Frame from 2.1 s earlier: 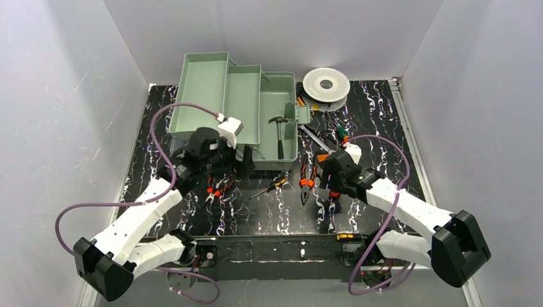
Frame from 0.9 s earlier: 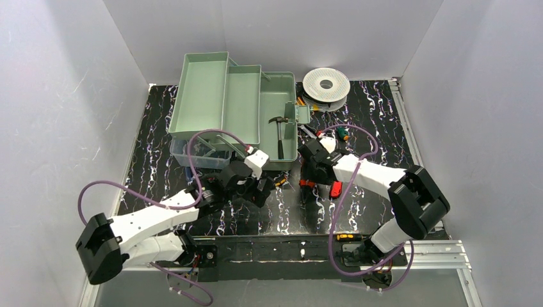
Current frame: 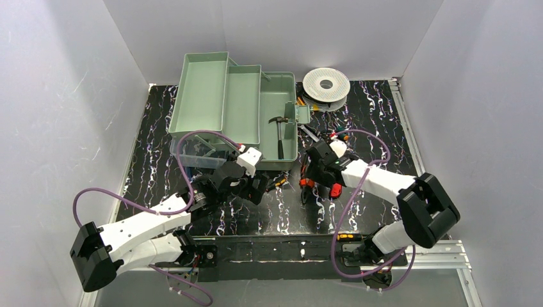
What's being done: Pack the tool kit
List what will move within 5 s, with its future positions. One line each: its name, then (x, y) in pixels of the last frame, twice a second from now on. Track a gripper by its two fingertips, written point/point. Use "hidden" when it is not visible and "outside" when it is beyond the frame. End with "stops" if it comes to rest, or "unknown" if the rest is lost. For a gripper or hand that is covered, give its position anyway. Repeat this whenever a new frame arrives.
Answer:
orange-handled large pliers: (306, 181) (306, 181) (308, 181) (311, 178) (304, 149) (283, 130) (272, 142) stops
robot's left gripper: (244, 173)/(266, 187) (245, 171)/(266, 185) (244, 171)/(266, 185) (243, 170)/(265, 184) (242, 169)/(264, 183) (230, 161)/(255, 175) (228, 165)/(253, 180) (242, 170)/(264, 186) (246, 170)/(268, 186) (247, 157)/(267, 177) (240, 163)/(258, 185)
robot's right gripper: (309, 175)/(320, 180) (313, 175)/(325, 180) (314, 178)/(317, 179) (320, 174)/(320, 174) (314, 134)/(314, 134) (283, 124)/(285, 124) (289, 113)/(303, 116) (325, 145)/(339, 148) (344, 165)/(363, 172) (344, 171)/(362, 180) (337, 180)/(353, 186)

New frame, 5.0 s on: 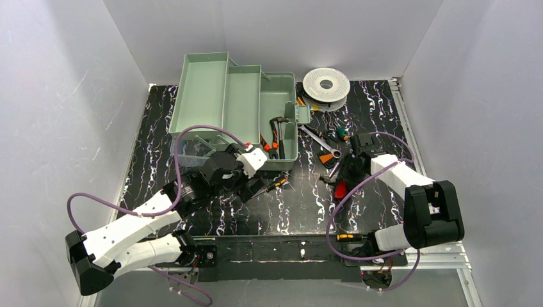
red utility knife: (342, 182) (342, 182) (343, 181) (340, 178) (325, 163) (314, 152) (308, 146) (301, 141) (249, 113) (243, 100) (247, 114)
small claw hammer: (334, 170) (323, 169) (313, 168) stops
robot's left gripper: (239, 161)/(257, 183) (243, 161)/(262, 184) (251, 163)/(269, 185) (252, 164)/(270, 186) (262, 168)/(280, 189) (284, 159)/(301, 177) (297, 156)/(312, 171) (292, 161)/(296, 164) (232, 122)/(237, 123) (241, 117)/(245, 118) (240, 123)/(248, 125)
robot's right gripper: (338, 183)/(347, 186) (343, 167)/(344, 168) (336, 172)/(354, 178) (338, 180)/(343, 181) (322, 157)/(327, 159) (304, 152)/(308, 152) (299, 151)/(303, 151) (299, 152)/(307, 151) (309, 150)/(320, 150) (317, 153)/(330, 153) (326, 160)/(339, 163)

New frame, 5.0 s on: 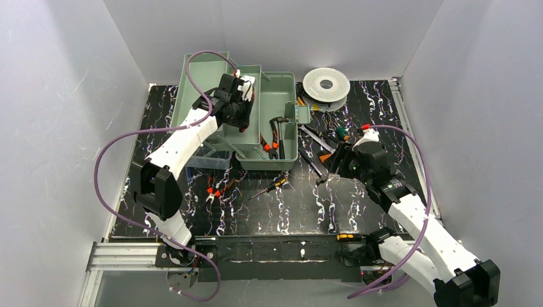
small claw hammer: (313, 168) (313, 168) (313, 168) (313, 168) (313, 168) (308, 165) (303, 161) (298, 158) (294, 156) hidden hidden
robot's left gripper: (242, 123)/(247, 124) (238, 120)/(262, 128) (240, 136)/(262, 152) (235, 143)/(256, 161) (235, 142)/(257, 160) (235, 142)/(257, 159) (243, 146)/(263, 162) (269, 134)/(289, 139) (286, 135)/(299, 135) (287, 135)/(289, 135) (221, 78)/(224, 79)
robot's right gripper: (325, 160)/(338, 163) (325, 160)/(338, 163) (321, 160)/(335, 161) (323, 148)/(338, 149) (312, 157)/(323, 157) (312, 169)/(318, 168) (321, 169)/(321, 169) (305, 164)/(305, 164) (295, 158)/(295, 158) (292, 156)/(302, 150) (300, 155)/(312, 149)

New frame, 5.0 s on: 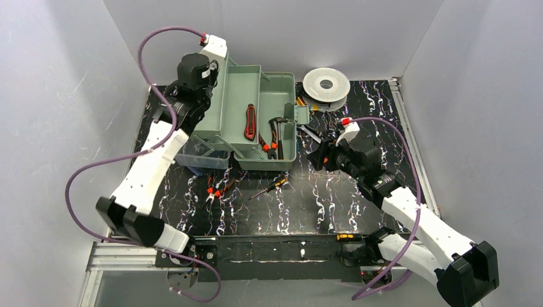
yellow and black screwdriver: (269, 188) (269, 188) (269, 188) (269, 188) (269, 188) (269, 188) (269, 188) (269, 188) hidden hidden (277, 164)
robot's left gripper: (196, 74)/(199, 75) (197, 79)/(200, 80) (195, 80)/(222, 85) (202, 82)/(230, 85) (234, 132)/(257, 143) (247, 156)/(264, 176) (252, 154)/(268, 175) (263, 175)/(278, 193) (264, 182)/(276, 195) (277, 189)/(279, 190) (277, 150)/(280, 151)
robot's right gripper: (308, 155)/(321, 152) (316, 156)/(330, 156) (317, 160)/(334, 161) (321, 163)/(341, 166) (331, 157)/(350, 163) (335, 150)/(352, 156) (321, 150)/(338, 155) (324, 156)/(341, 161) stops

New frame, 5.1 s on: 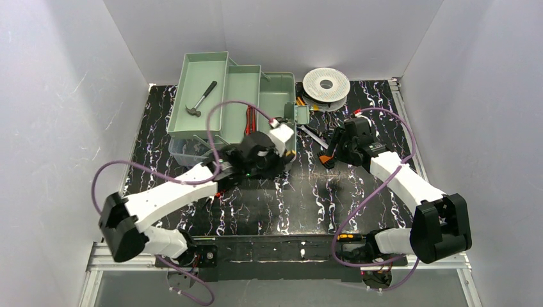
yellow and black screwdriver: (277, 164) (247, 97) (244, 89) hidden (238, 107) stops
stubby green screwdriver: hidden hidden hidden hidden hidden (341, 132) (342, 132) (337, 123) (328, 107) (300, 115) (279, 132)
robot's left gripper: (281, 164)/(283, 165) (246, 89)/(249, 90) (244, 95)/(246, 95) (233, 94)/(253, 98) (242, 101)/(267, 104) (232, 133)/(254, 148) (237, 149)/(256, 167) (244, 150)/(261, 170) (245, 148)/(262, 167) (248, 129)/(269, 134) (271, 131)/(282, 129)
robot's right gripper: (327, 153)/(343, 158) (324, 154)/(339, 160) (326, 151)/(341, 157) (327, 153)/(343, 159) (327, 135)/(344, 139) (329, 120)/(346, 121) (337, 134)/(351, 134) (340, 137)/(346, 137) (326, 116)/(331, 116) (289, 132)/(293, 130) (279, 144)/(283, 141)

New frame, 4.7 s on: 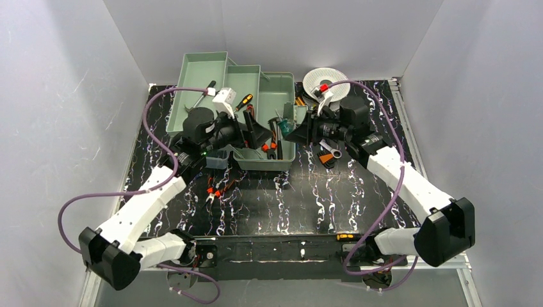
stubby green screwdriver: (283, 125) (275, 138) hidden hidden hidden hidden hidden hidden (227, 116) stops
blue and red screwdriver: hidden hidden (188, 168) (188, 168) (188, 168) (181, 188) (181, 209) (185, 213) stops
robot's left gripper: (254, 129)/(273, 132) (273, 130)/(282, 129) (276, 134)/(279, 134) (246, 102)/(252, 104) (232, 122)/(239, 124) (231, 121)/(254, 131) (230, 126)/(253, 138) (243, 110)/(267, 116) (223, 128)/(249, 133) (208, 167)/(234, 174) (198, 184)/(224, 193)
robot's right gripper: (286, 136)/(289, 134) (278, 145)/(281, 142) (275, 146)/(279, 144) (285, 142)/(299, 135) (313, 143)/(332, 141) (328, 158)/(348, 159) (330, 165)/(349, 167) (322, 128)/(342, 129) (333, 134)/(352, 138) (333, 141)/(350, 145) (328, 155)/(346, 159)

